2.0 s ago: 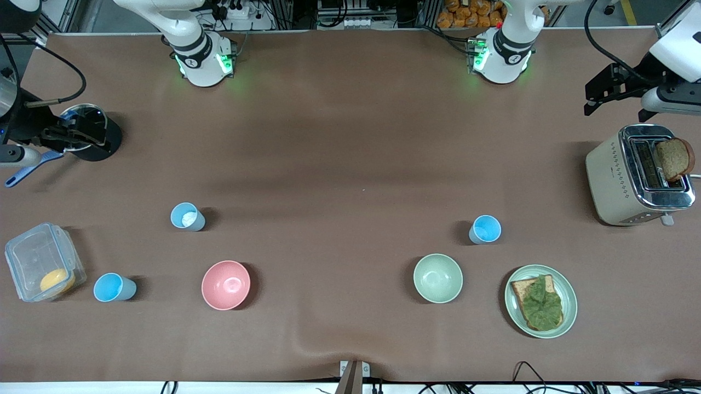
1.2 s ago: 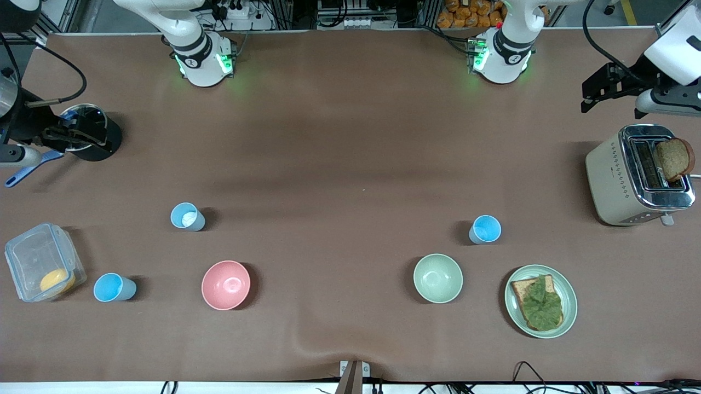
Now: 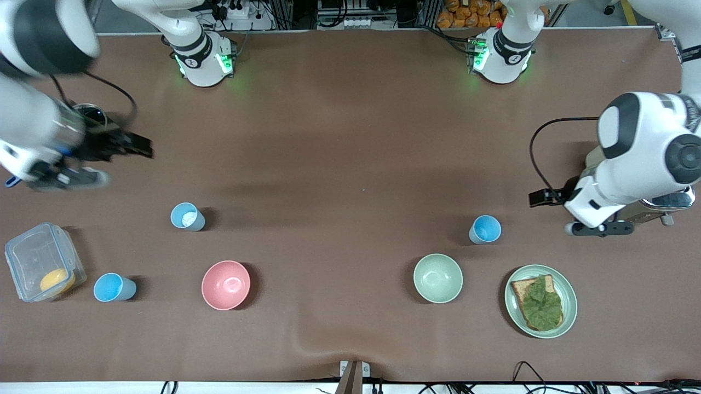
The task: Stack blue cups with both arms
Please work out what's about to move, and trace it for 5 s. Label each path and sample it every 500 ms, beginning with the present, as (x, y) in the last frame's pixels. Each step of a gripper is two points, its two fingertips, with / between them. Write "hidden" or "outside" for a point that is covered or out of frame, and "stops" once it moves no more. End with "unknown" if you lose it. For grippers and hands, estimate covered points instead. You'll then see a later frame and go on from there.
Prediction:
light blue cup with white contents: (187, 217) (187, 217) (187, 217) (187, 217) (185, 218) hidden hidden (334, 182) stops
empty blue cup: (485, 230) (485, 230) (485, 230) (485, 230) (482, 232) (491, 237) (497, 242) (499, 244) (499, 244) (483, 239) (449, 229)
robot's left gripper: (530, 205)/(564, 204) (495, 219)/(526, 217) (487, 230)/(516, 227) (482, 230)/(506, 227) (488, 232)/(491, 232) (499, 238)/(500, 238) (508, 244)/(509, 243) (506, 243)/(507, 243) (505, 243)/(506, 243) (505, 243)/(506, 243) (472, 237)/(473, 237)
robot's right gripper: (114, 159)/(153, 156) (165, 207)/(198, 203) (177, 217)/(208, 213) (187, 221)/(208, 218) (196, 219)/(197, 219) (217, 206)/(218, 206) (306, 181)/(306, 181) (341, 186)/(342, 186) (336, 185)/(352, 192) (279, 187)/(310, 197) (186, 201)/(221, 202)

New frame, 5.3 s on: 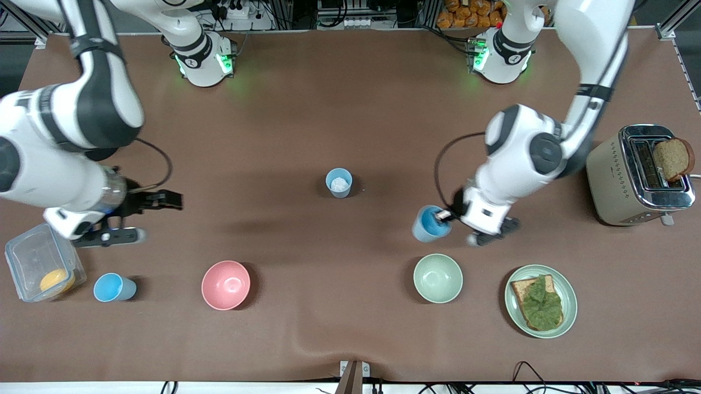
empty blue cup: (432, 223) (371, 188) (343, 174) (339, 177) stops
robot's left gripper: (438, 223)/(439, 223) (369, 180)/(370, 179) (349, 167)/(350, 166) (349, 172)/(350, 172) (344, 174)/(351, 173) (351, 198)/(381, 188) (434, 226)/(466, 210) (500, 215)/(535, 198) (547, 178)/(587, 168) (584, 144)/(630, 141) (592, 130)/(639, 127)
robot's right gripper: (146, 209)/(183, 206) (84, 196)/(122, 188) (70, 165)/(111, 156) (76, 157)/(117, 150) (78, 158)/(120, 154) (65, 158)/(109, 155) (68, 154)/(111, 151) stops

